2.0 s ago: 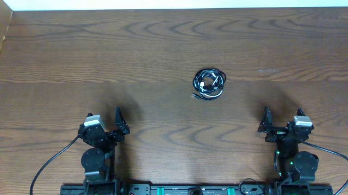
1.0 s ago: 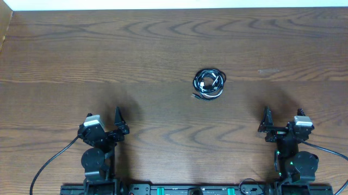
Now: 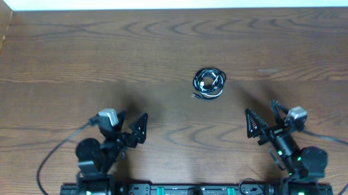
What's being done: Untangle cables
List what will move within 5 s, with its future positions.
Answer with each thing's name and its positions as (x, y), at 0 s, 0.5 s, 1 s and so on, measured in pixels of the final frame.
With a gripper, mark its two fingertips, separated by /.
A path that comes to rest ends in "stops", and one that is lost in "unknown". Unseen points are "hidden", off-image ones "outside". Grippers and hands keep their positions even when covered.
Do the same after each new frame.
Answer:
white cable: (210, 86) (210, 86) (210, 86) (210, 86) (210, 86) (210, 86) (205, 91) (200, 99) (196, 106) stops
short black cable: (209, 84) (209, 84) (209, 84) (209, 84) (209, 84) (208, 85) (204, 91) (198, 102) (192, 113) stops
long black cable: (209, 84) (209, 84) (209, 84) (209, 84) (209, 84) (209, 85) (206, 91) (206, 99) (207, 108) stops
robot's left gripper: (127, 110)/(146, 114) (139, 109)/(155, 105) (140, 114)/(163, 116) (140, 113)/(163, 113) (144, 116)/(166, 117) (144, 118)/(166, 119) (144, 118)/(166, 119) (145, 110)/(167, 111) (148, 110)/(170, 112) stops
robot's right gripper: (247, 108)/(270, 101) (225, 93)/(242, 93) (204, 102)/(225, 89) (212, 86)/(230, 82) (213, 79)/(228, 76) (211, 79)/(223, 77) (215, 84)/(215, 84) (218, 44)/(218, 44) (218, 61)/(227, 58) (214, 90)/(226, 89) (200, 97)/(207, 97)

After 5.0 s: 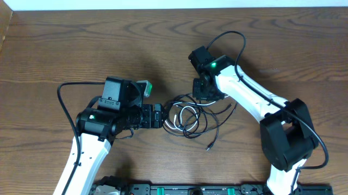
white cable: (195, 107) (195, 107) (195, 107) (194, 108) (204, 85) (211, 100) (211, 100) (209, 100) (204, 98) (200, 33) (223, 63)
short black cable: (190, 115) (190, 115) (190, 116) (188, 118) (191, 113) (193, 114) (193, 114) (192, 114) (191, 113) (200, 50) (209, 76)
long black cable: (207, 110) (207, 110) (207, 111) (206, 111) (208, 108) (209, 108) (209, 108) (209, 108) (207, 105) (202, 41) (210, 64)
robot's left gripper: (148, 112)/(168, 114) (146, 114)/(167, 115) (146, 111)/(166, 116) (145, 112)/(165, 117) (145, 113)/(165, 118) (146, 106)/(165, 111) (156, 108)/(173, 113) (156, 110)/(173, 115) (155, 115)/(172, 119) (155, 115)/(172, 119) (159, 107)/(176, 112)
robot's right gripper: (200, 97)/(207, 97) (186, 105)/(209, 100) (190, 117)/(200, 108) (190, 110)/(190, 110) (186, 54)/(186, 54) (247, 4)/(248, 3) (227, 77)/(250, 78) (220, 101)/(237, 105) (212, 84)/(212, 84) outside outside

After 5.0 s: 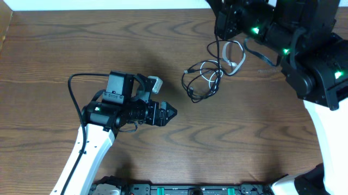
white cable: (223, 63) (209, 77) (203, 81) (204, 87) (201, 95) (199, 91) (163, 91) (148, 97) (156, 90) (159, 90) (162, 90)
short black cable: (209, 76) (201, 92) (197, 98) (196, 101) (193, 104) (193, 105) (157, 101) (135, 98) (147, 91) (151, 91) (156, 93)
long black cable: (210, 64) (215, 76) (221, 81) (222, 93) (225, 109) (235, 111) (252, 99) (251, 99) (234, 96) (220, 109) (224, 106)
robot's left gripper: (159, 107)/(176, 112) (160, 105)/(177, 111) (178, 88)/(192, 99) (186, 72)/(199, 82) (189, 67)/(194, 71) (189, 69)/(190, 70) (95, 82)/(96, 82) (56, 95)/(56, 94) (95, 72)/(95, 71) (104, 71)/(104, 71) (125, 75)/(125, 75)
robot's right gripper: outside outside (246, 9)/(246, 9) (235, 53)/(235, 53) (255, 108)/(255, 108) (258, 99)/(258, 99) outside outside (268, 51)/(268, 51) (217, 90)/(221, 88) (203, 107)/(209, 99)

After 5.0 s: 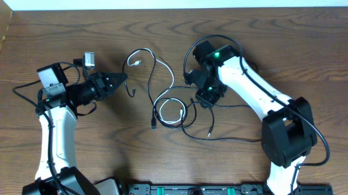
white cable: (162, 90) (162, 91) (166, 86) (186, 73) (192, 75) (195, 80) (194, 85) (194, 85) (197, 83) (200, 81) (199, 96)
short black cable: (156, 93) (156, 94) (161, 90) (175, 80) (180, 80) (181, 85) (181, 89) stops
long black cable: (224, 106) (224, 106) (224, 99) (233, 80) (236, 74) (236, 72) (233, 72) stops
robot's left gripper: (125, 75)/(125, 75) (128, 80)/(128, 80) (128, 80)/(128, 80) (128, 82)/(128, 82) (127, 90)/(128, 90) (132, 89)/(132, 89) (132, 98)/(133, 98) (133, 99)/(133, 99) (133, 99)/(133, 99) (128, 96)/(129, 96) (129, 97)/(129, 97)
robot's right gripper: (203, 107)/(209, 99) (204, 111)/(206, 108) (218, 90)/(218, 90) (252, 29)/(252, 29) (261, 33)/(277, 33) (209, 75)/(230, 67) (177, 80)/(190, 66) (169, 79)/(179, 66) (188, 65)/(188, 65) (214, 67)/(214, 67) (179, 84)/(195, 70)

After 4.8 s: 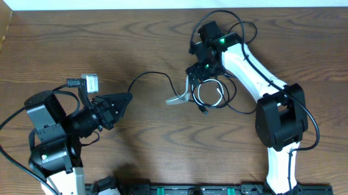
white cable: (200, 93) (198, 99) (200, 99) (238, 73) (266, 60) (288, 57) (310, 54) (343, 87) (346, 104) stops
short black cable: (179, 90) (179, 90) (179, 90) (166, 79) (161, 75) (161, 75) (162, 76) (162, 77) stops
long black cable: (232, 72) (232, 72) (232, 72) (227, 68) (225, 67) (225, 69) stops
robot's left gripper: (128, 96)/(129, 96) (129, 97)/(129, 97) (128, 97)/(129, 97) (114, 95)/(115, 95) (114, 95)/(115, 94) (114, 95)/(115, 94) (116, 99)/(117, 99) (117, 102)/(118, 102) (119, 105)/(119, 105) stops
robot's right gripper: (189, 83)/(208, 72) (172, 87)/(185, 76) (187, 82)/(187, 82) (221, 8)/(221, 8) outside outside outside outside outside outside (311, 49)/(323, 71)

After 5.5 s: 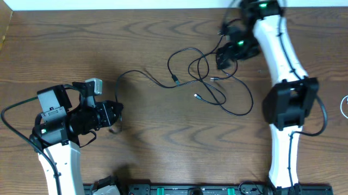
short black cable: (162, 80) (159, 85) (157, 89) stops
long black cable: (225, 71) (225, 71) (227, 72) (238, 77) (249, 83) (252, 85) stops
robot's right gripper: (218, 69)/(238, 61) (193, 84)/(210, 70) (201, 88)/(201, 88) outside (336, 28)/(336, 28) (251, 69)/(272, 70) (220, 108)/(242, 101) (208, 109)/(227, 98) (201, 108)/(218, 96) (204, 106)/(216, 99) (210, 105)/(220, 98)

